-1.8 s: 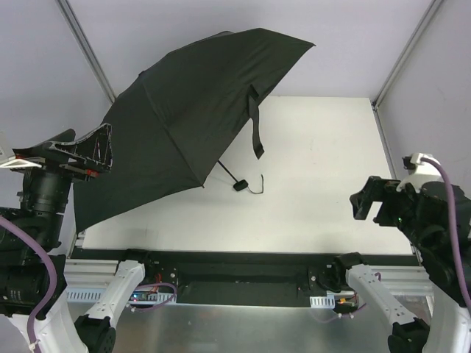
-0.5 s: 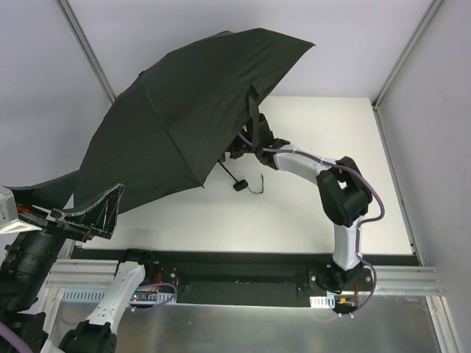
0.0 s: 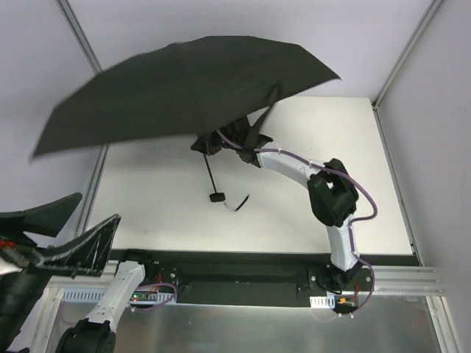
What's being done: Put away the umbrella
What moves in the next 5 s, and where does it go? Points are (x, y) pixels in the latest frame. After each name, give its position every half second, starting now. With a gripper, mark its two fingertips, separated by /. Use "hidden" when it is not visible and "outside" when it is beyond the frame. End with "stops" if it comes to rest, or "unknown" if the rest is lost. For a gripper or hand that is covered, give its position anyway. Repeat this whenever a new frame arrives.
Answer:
black folding umbrella: (187, 94) (249, 77) (289, 68) (290, 69) (289, 70) (285, 74) (281, 76) (279, 76) (261, 72) (247, 68) (256, 71)
robot's left gripper: (82, 189)/(117, 211) (142, 179)/(156, 188) (178, 174)/(185, 166) (243, 174)/(255, 168) (265, 172)/(271, 170) (263, 175)/(264, 174) (255, 178)/(256, 178) (252, 178)/(252, 178) (234, 179)/(251, 177) (263, 185)/(273, 181) (264, 185)/(265, 185)
robot's right gripper: (194, 146)/(194, 146) (249, 140)/(250, 141) (258, 147)/(259, 147) (253, 141)/(253, 141) (252, 140)/(252, 141) (252, 130)/(263, 141) (252, 129)/(272, 140) (254, 126)/(264, 130) (246, 128)/(247, 129) (241, 118)/(242, 119) (244, 127)/(244, 128)

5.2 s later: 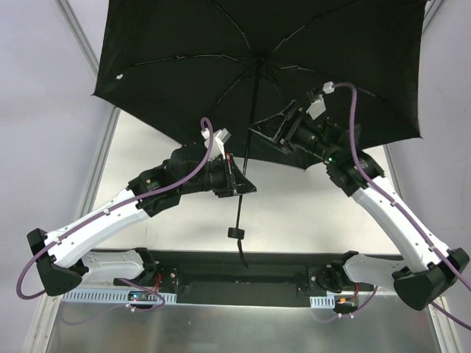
black folding umbrella: (261, 74) (259, 77) (262, 79) (260, 76) (264, 75) (278, 78) (278, 75) (274, 80) (263, 103) (265, 112) (265, 114)
robot's left gripper: (256, 187)/(256, 187) (258, 189)/(259, 189) (260, 190)/(261, 190) (261, 186)/(262, 186) (255, 185)/(255, 185) (256, 189)/(258, 189) (243, 208)/(249, 206) (249, 194)/(250, 194) (256, 167)/(256, 167) (235, 180)/(246, 177) (195, 143)/(209, 131)
robot's right gripper: (251, 125)/(260, 133) (256, 106)/(274, 118) (254, 76)/(266, 87) (253, 69)/(257, 72) (249, 88)/(252, 90) (264, 91)/(266, 95) (257, 80)/(259, 83) (260, 83)/(262, 86) (239, 136)/(241, 139) (251, 136)/(252, 139) (255, 137)/(256, 140)

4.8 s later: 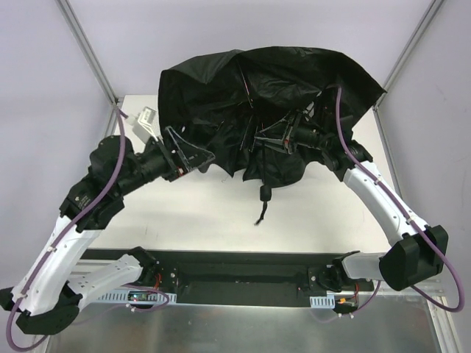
black folding umbrella: (265, 114) (266, 115) (278, 118) (281, 118) (284, 126) (284, 149) (281, 163) (279, 169) (278, 168) (279, 161) (284, 156)
robot's left gripper: (202, 160)/(214, 154) (213, 131)/(223, 121) (245, 136)/(246, 136) (227, 166)/(234, 162) (195, 152)/(202, 154) (210, 111)/(227, 101) (242, 128)/(257, 119) (249, 145)/(264, 138) (238, 143)/(254, 134) (262, 137)/(269, 132) (263, 126)/(265, 125)
robot's right gripper: (256, 136)/(257, 139) (255, 137)/(256, 139) (251, 135)/(252, 137) (253, 137)/(254, 140) (263, 161)/(264, 160) (266, 173)/(267, 170) (267, 185)/(268, 181) (268, 188)/(269, 185) (268, 183)/(270, 180) (267, 182)/(268, 178) (265, 177)/(272, 168)

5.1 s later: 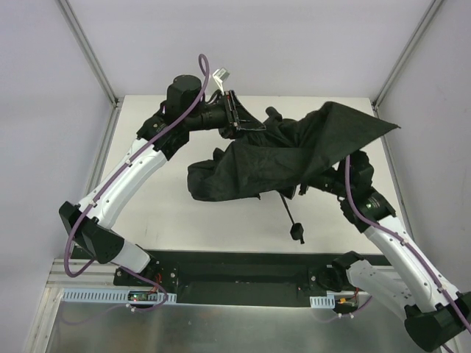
black folding umbrella: (286, 154) (257, 146) (256, 136) (258, 124) (268, 101) (274, 88) (280, 93) (281, 109) (276, 123) (274, 134) (272, 138)
robot's left gripper: (262, 126)/(264, 124) (248, 114)/(250, 112) (244, 106)/(246, 103) (180, 111)/(187, 98) (195, 161)/(202, 150) (227, 127)/(232, 119) (271, 133)/(272, 132) (227, 177)/(233, 179) (198, 120)/(203, 126) (230, 106)/(247, 90) (237, 110)/(253, 96)
robot's right gripper: (266, 181)/(275, 171) (269, 190)/(279, 182) (256, 184)/(256, 184) (262, 165)/(262, 165) (268, 144)/(268, 144) (268, 139)/(268, 139) (266, 139)/(266, 139) (270, 134)/(270, 134) (269, 152)/(269, 152) (269, 163)/(269, 163) (268, 167)/(268, 166)

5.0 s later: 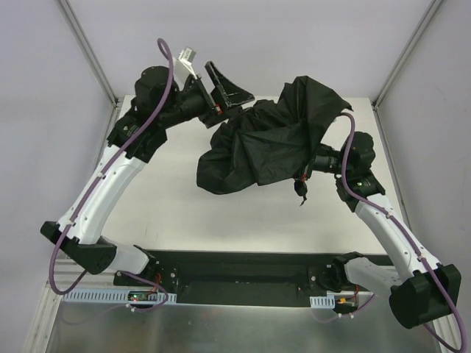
black folding umbrella: (272, 138) (269, 138) (246, 136) (227, 121) (228, 123) (232, 126) (240, 122) (239, 139) (240, 134) (236, 125) (231, 136)
robot's left gripper: (238, 111)/(254, 96) (261, 116)/(270, 108) (238, 102)/(240, 100) (211, 94)/(213, 90) (211, 95)/(213, 91) (218, 99)/(220, 97) (231, 99)/(232, 97) (232, 114)/(233, 113) (236, 111)/(237, 110) (233, 103)/(234, 101) (227, 113)/(229, 110)
robot's right gripper: (268, 167)/(268, 166) (267, 168)/(267, 168) (271, 170)/(280, 162) (248, 149)/(258, 152) (250, 126)/(250, 126) (262, 121)/(262, 121) (246, 133)/(246, 133) (264, 162)/(274, 162) (257, 138)/(259, 139) (231, 142)/(231, 142) (252, 165)/(266, 161)

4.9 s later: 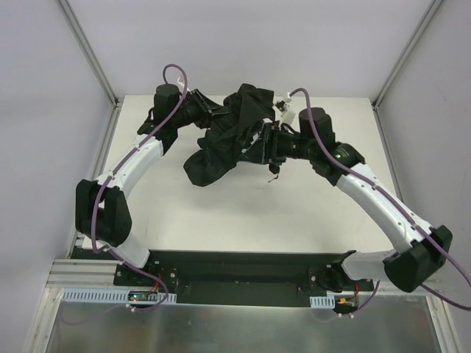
black folding umbrella: (231, 135) (231, 140) (235, 143) (237, 141) (236, 142) (232, 145) (239, 141) (240, 138) (242, 133) (237, 126) (229, 113)
robot's left gripper: (228, 112)/(230, 109) (229, 117)/(230, 114) (236, 120)/(237, 117) (206, 112)/(213, 109) (212, 123)/(225, 126) (223, 112)/(235, 116) (225, 120)/(233, 123) (232, 118)/(236, 114) (238, 111)/(239, 111) (233, 105)/(235, 106) (224, 92)/(227, 94)
robot's right gripper: (239, 158)/(249, 158) (265, 174)/(279, 164) (251, 166)/(251, 165) (254, 158)/(254, 158) (253, 162)/(253, 162) (250, 168)/(250, 167) (255, 164)/(255, 163) (256, 161)/(256, 160) (254, 164)/(255, 163) (267, 169)/(281, 157) (258, 131)/(267, 135)

